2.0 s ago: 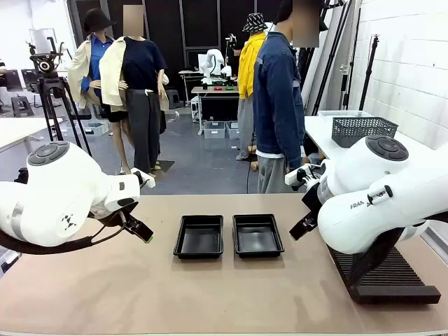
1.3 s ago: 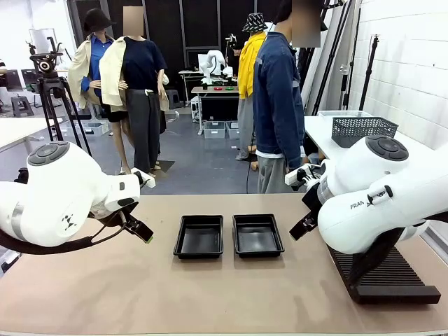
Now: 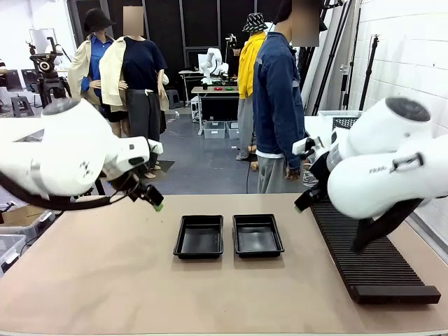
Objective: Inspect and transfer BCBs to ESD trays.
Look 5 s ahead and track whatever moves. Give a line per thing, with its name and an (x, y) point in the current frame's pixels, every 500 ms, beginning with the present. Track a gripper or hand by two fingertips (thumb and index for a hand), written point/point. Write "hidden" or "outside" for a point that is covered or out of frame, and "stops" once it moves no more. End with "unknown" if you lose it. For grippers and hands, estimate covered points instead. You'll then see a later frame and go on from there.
green circuit board: hidden hidden hidden hidden hidden (357, 111) (352, 112) (354, 105) (349, 104) (345, 103) (341, 105)
hand on the left: (300, 174)/(295, 179) (318, 146)/(317, 153) (351, 135)/(354, 140) (364, 132)/(368, 136) (364, 133)/(369, 137) (357, 109)/(358, 114) (351, 108)/(354, 112) (348, 103)/(351, 107) (347, 104)/(351, 108) (347, 105)/(352, 109) (344, 107)/(350, 111)
hand on the right: outside outside outside outside outside (302, 120)/(305, 125) (338, 99)/(344, 104) (341, 99)/(346, 106) (341, 100)/(346, 107) (340, 102)/(345, 108) (339, 104)/(344, 111)
robot's left gripper: (159, 212)/(136, 202) (166, 175)/(143, 172) (140, 157)/(119, 161) (92, 156)/(73, 166) (64, 154)/(51, 168) (55, 160)/(45, 176) (58, 159)/(47, 175) (33, 157)/(33, 179) (27, 154)/(32, 180) stops
robot's right gripper: (320, 198)/(297, 212) (333, 172)/(310, 178) (350, 174)/(328, 174) (377, 172)/(354, 171) (397, 164)/(375, 161) (398, 166)/(377, 162) (399, 166)/(377, 162) (416, 170)/(408, 162) (413, 171)/(421, 158) (414, 176)/(424, 162) (415, 177)/(424, 162)

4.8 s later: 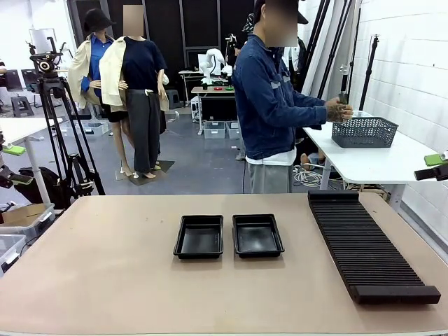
green circuit board: (343, 103) (337, 108) (321, 128) (308, 159) (336, 196) (359, 226) stops
hand on the left: (346, 106)/(352, 109) (341, 109)/(347, 114) (322, 123)/(326, 130) (303, 148)/(306, 157) (331, 186)/(336, 194) (354, 217)/(361, 225) (356, 221)/(364, 233) (324, 176)/(327, 183) (282, 170)/(282, 176) (275, 179)/(274, 186) (301, 176)/(300, 183)
hand on the right: (340, 102)/(345, 108) (336, 106)/(343, 114) (327, 125)/(334, 134) (317, 148)/(322, 158) outside outside outside (317, 153)/(322, 159) (310, 155)/(313, 162) outside outside
robot's right gripper: (415, 177)/(424, 162) (415, 177)/(424, 163) (415, 177)/(424, 163) (415, 177)/(424, 163) (415, 177)/(424, 163) (415, 177)/(424, 163) (415, 177)/(424, 163) (415, 177)/(424, 163) (405, 173)/(411, 162) (375, 170)/(378, 171) (356, 187)/(367, 198)

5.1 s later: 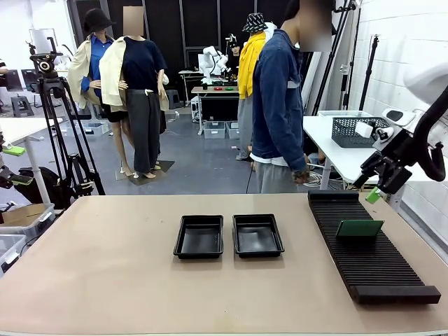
green circuit board: (360, 228) (360, 228) (360, 228) (360, 228) (360, 228) (360, 228) (358, 227) (358, 226) (359, 224) (361, 213) (362, 202)
hand on the left: (307, 175)/(306, 182) (339, 130)/(337, 137) (349, 130)/(349, 137) (358, 131)/(361, 136) (367, 129)/(372, 134) (367, 106)/(372, 109) (363, 103)/(369, 106) (362, 104)/(368, 107) (362, 104)/(367, 107) (361, 100)/(366, 104) (359, 96)/(364, 101)
hand on the right: outside outside outside outside outside (341, 94)/(347, 98) (353, 98)/(359, 101) (354, 100)/(361, 103) (354, 101)/(361, 105) (355, 103)/(361, 106) (355, 105)/(362, 107)
robot's right gripper: (356, 188)/(368, 201) (355, 193)/(366, 213) (360, 199)/(371, 220) (359, 205)/(369, 226) (359, 212)/(368, 232) (359, 214)/(365, 229) (360, 222)/(362, 226) (361, 225)/(361, 225) (360, 225)/(361, 225) (361, 216)/(361, 217) (364, 200)/(365, 201)

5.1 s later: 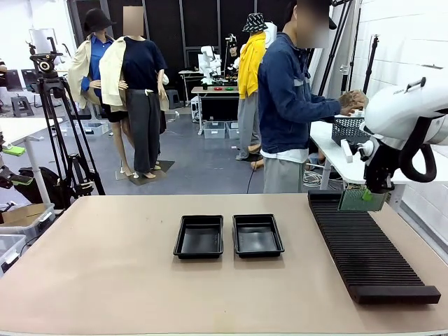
green circuit board: (363, 200) (373, 193) (405, 208) (437, 222) (443, 222) (442, 222) (442, 222) (435, 223) (402, 224) (352, 220) (305, 212)
green circuit board: (360, 101) (354, 129) (348, 181) (347, 207) stops
hand on the left: (359, 95)/(364, 101) (349, 121)/(354, 129) (344, 171)/(350, 178) (343, 199)/(350, 204) (343, 202)/(351, 210) (322, 174)/(333, 177) (286, 174)/(285, 182) (291, 175)/(288, 183) (316, 154)/(315, 161) (358, 103)/(359, 109) outside
hand on the right: (356, 105)/(362, 107) (329, 128)/(326, 135) outside outside outside outside outside outside outside outside outside
robot's right gripper: (365, 198)/(366, 198) (370, 189)/(371, 190) (398, 203)/(398, 203) outside outside outside outside (446, 219)/(447, 220) (411, 221)/(411, 222) (360, 219)/(359, 219) (308, 210)/(308, 210)

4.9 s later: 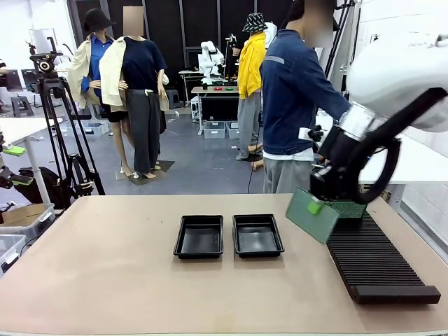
green circuit board: (313, 215) (274, 199) (250, 205) (226, 210) (208, 217) (198, 222) (195, 226) (196, 228) stops
robot's right gripper: (318, 214)/(317, 214) (277, 197)/(276, 196) (254, 203)/(254, 203) (228, 208)/(227, 208) (207, 210)/(207, 210) (199, 217)/(198, 217) (198, 221)/(198, 221) (199, 224)/(198, 223) (199, 224)/(198, 224) (199, 224)/(198, 223) (196, 223)/(194, 222)

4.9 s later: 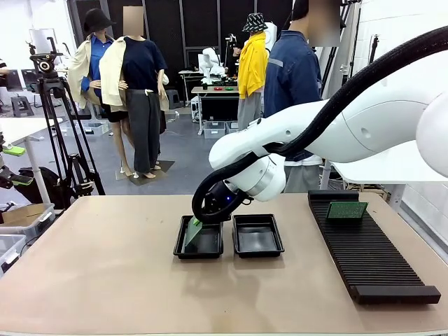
green circuit board: (194, 228) (190, 234) (199, 241) stops
hand on the left: outside outside outside outside outside outside outside (284, 172)/(281, 178) outside (295, 169)/(293, 176) (323, 136)/(322, 143)
robot's left gripper: (24, 155)/(31, 181) (24, 155)/(31, 181) (24, 155)/(31, 181) (24, 155)/(31, 181) (24, 155)/(31, 181) (24, 155)/(31, 181) (24, 155)/(31, 181) (35, 158)/(40, 183) (84, 172)/(78, 194) (118, 187)/(105, 205) (153, 203)/(134, 217)
robot's right gripper: (197, 223)/(196, 223) (195, 223)/(191, 220) (201, 220)/(194, 215) (220, 216)/(199, 206) (230, 218)/(202, 207) (229, 217)/(202, 206) (229, 217)/(202, 206) (230, 213)/(203, 201) (256, 194)/(232, 177) (294, 188)/(273, 166) (324, 185)/(309, 160)

